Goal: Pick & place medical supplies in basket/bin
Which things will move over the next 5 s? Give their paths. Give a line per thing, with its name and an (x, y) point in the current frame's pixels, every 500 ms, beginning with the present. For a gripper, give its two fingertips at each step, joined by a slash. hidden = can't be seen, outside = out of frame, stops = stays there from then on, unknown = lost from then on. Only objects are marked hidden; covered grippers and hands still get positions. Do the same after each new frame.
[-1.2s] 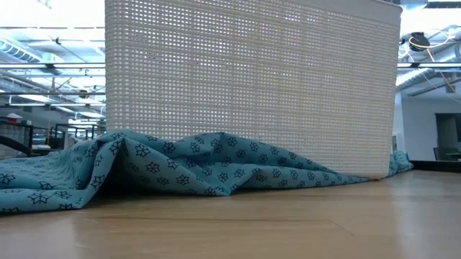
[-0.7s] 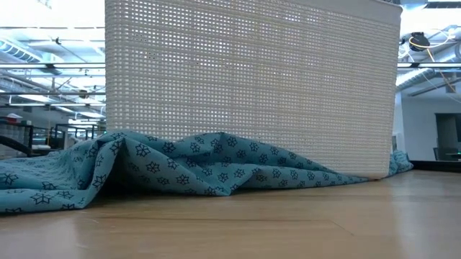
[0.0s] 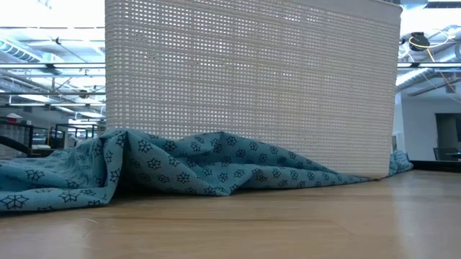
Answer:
left gripper: outside outside (210, 66)/(202, 72) (235, 93)/(224, 100) (249, 99)/(225, 112) (211, 38)/(189, 61) (136, 5)/(135, 12) (107, 0)/(114, 19) (100, 17)/(106, 45) (95, 15)/(115, 43) (102, 26)/(119, 50)
right gripper: outside outside outside outside outside outside (362, 0)/(364, 18) (359, 20)/(362, 44) (364, 44)/(367, 71) (367, 55)/(370, 81) (367, 56)/(370, 81)

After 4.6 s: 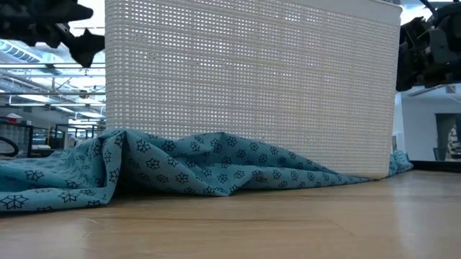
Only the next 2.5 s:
left gripper: (94, 13)/(118, 41) (104, 30)/(119, 52) (115, 46)/(121, 63) (117, 50)/(121, 65) stops

